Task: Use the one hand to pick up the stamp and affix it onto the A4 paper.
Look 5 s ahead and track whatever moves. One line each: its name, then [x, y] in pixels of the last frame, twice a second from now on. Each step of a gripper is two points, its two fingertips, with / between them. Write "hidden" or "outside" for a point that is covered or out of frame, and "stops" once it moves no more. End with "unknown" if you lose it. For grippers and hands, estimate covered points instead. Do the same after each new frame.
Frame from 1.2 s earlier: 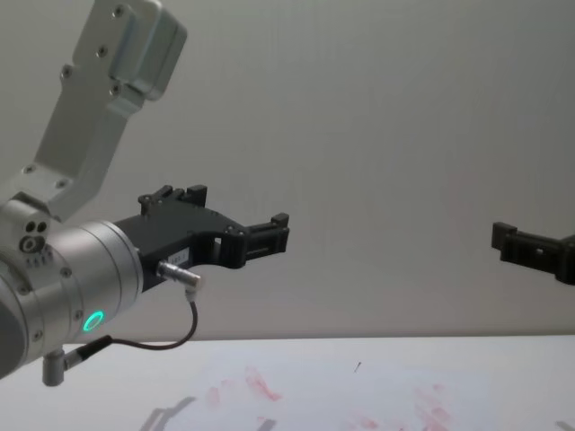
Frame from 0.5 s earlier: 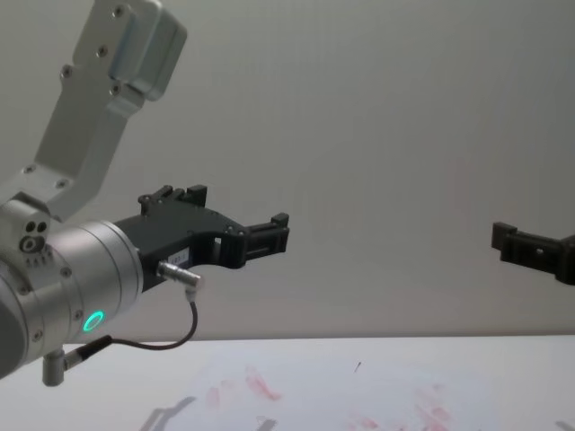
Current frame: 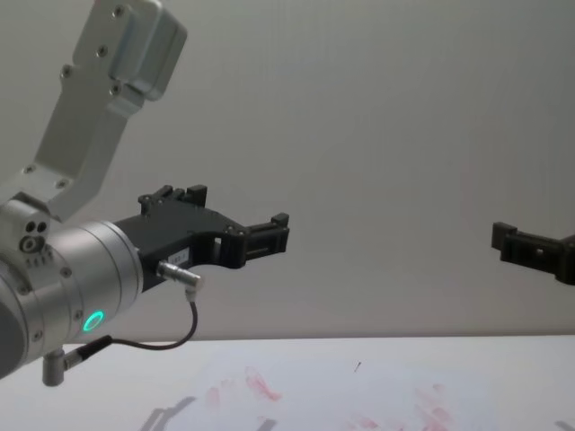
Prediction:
right gripper: [497, 235]/[573, 215] outside outside outside outside outside outside outside outside outside [492, 336]/[515, 330]

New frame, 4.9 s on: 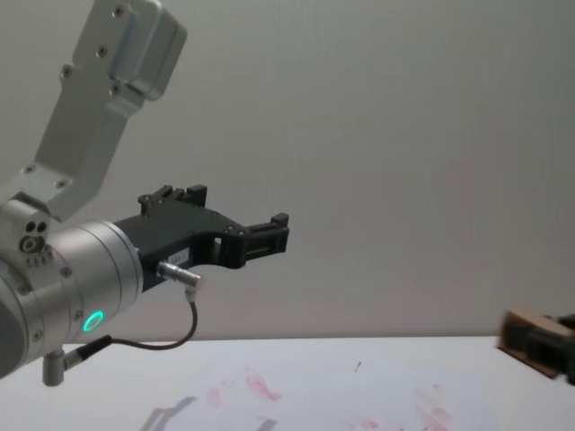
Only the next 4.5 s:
wooden stamp: [535, 343] [459, 366] [415, 402] [406, 421] [409, 414] [413, 322] [530, 312] [573, 364] hidden hidden
right gripper: [508, 332]/[530, 326] [436, 357]/[458, 350] [393, 399]/[415, 390] [386, 419]/[408, 411] [389, 411]/[411, 403] [394, 317]/[415, 312] [509, 302]/[530, 298] [569, 362]/[573, 356] outside outside

